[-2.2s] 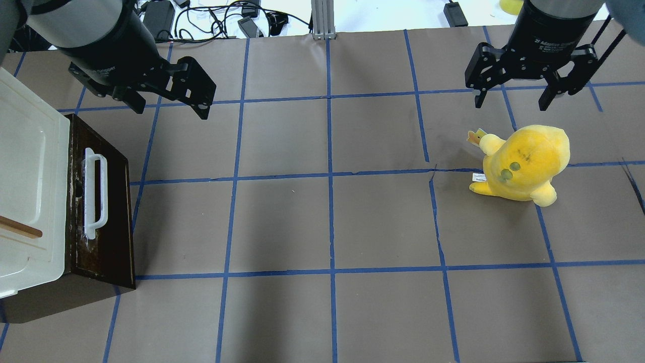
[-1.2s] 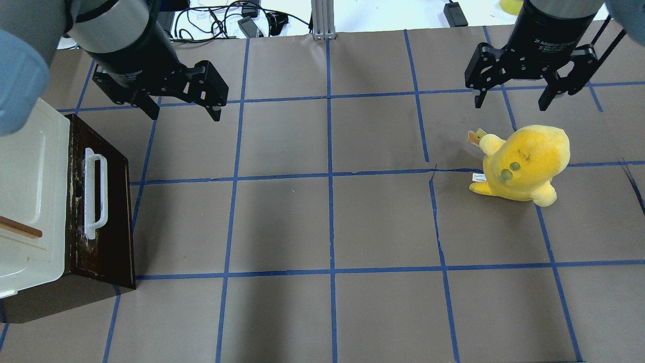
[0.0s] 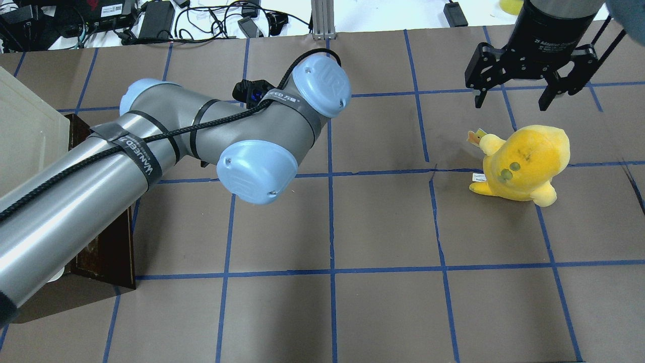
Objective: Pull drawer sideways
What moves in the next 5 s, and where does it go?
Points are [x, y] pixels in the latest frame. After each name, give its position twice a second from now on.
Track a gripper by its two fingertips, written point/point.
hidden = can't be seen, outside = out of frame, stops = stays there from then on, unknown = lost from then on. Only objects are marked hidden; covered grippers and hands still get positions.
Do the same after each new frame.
robot's left gripper: [204, 162]/[247, 167] [165, 170]/[203, 178] [129, 173]/[165, 185] [112, 160]/[145, 177] [101, 162]/[128, 180] [88, 167]/[116, 188] [87, 175]/[114, 194] [86, 176]/[110, 194] [86, 176]/[107, 191] [86, 179]/[104, 190] [88, 183]/[104, 191]

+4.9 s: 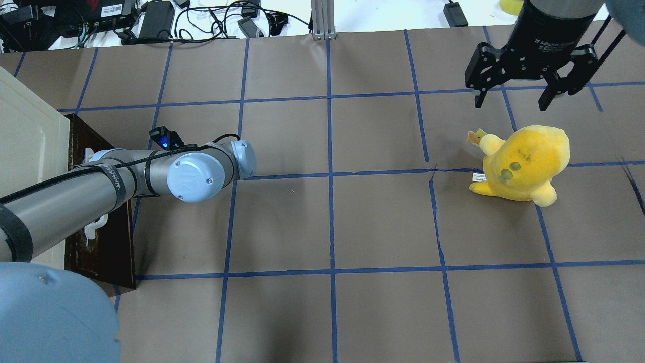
wooden drawer with white handle: [85, 200] [85, 200] [85, 200] [87, 199] [89, 199] [91, 198] [93, 198] [94, 197] [95, 197] [98, 197] [101, 196]
robot's left gripper: [87, 181]/[105, 191] [92, 185]/[100, 190] [93, 185]/[99, 188] [95, 184]/[101, 187] [103, 181]/[108, 184] [110, 176]/[116, 180] [111, 178]/[117, 181] [110, 178]/[116, 181] [112, 175]/[118, 179] [120, 175]/[126, 178] [124, 174]/[130, 177]

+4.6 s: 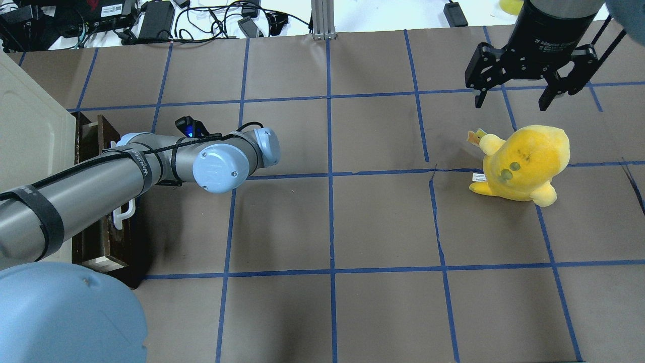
wooden drawer with white handle: [99, 197] [102, 196] [105, 195] [108, 195] [111, 194] stops
robot's left gripper: [121, 174]/[127, 178] [124, 174]/[130, 177] [132, 173]/[138, 176] [141, 170]/[147, 173] [146, 168]/[152, 171] [152, 167]/[158, 169] [155, 166]/[161, 169] [157, 164]/[162, 167] [156, 162]/[165, 166] [153, 158]/[172, 168] [158, 154]/[182, 165]

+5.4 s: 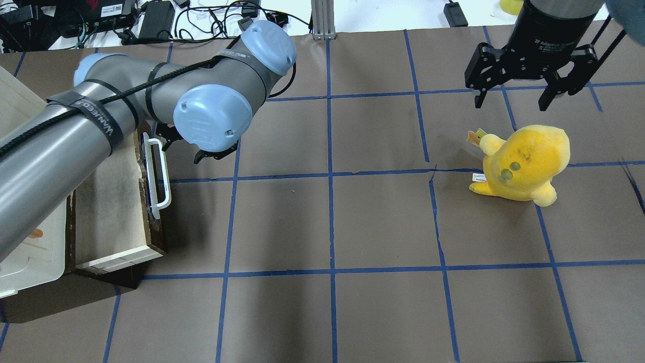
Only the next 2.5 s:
robot's left gripper: [165, 149]/[194, 159] [159, 143]/[198, 148] [140, 139]/[195, 139] [127, 117]/[181, 123] [126, 99]/[180, 105] [135, 103]/[187, 105]

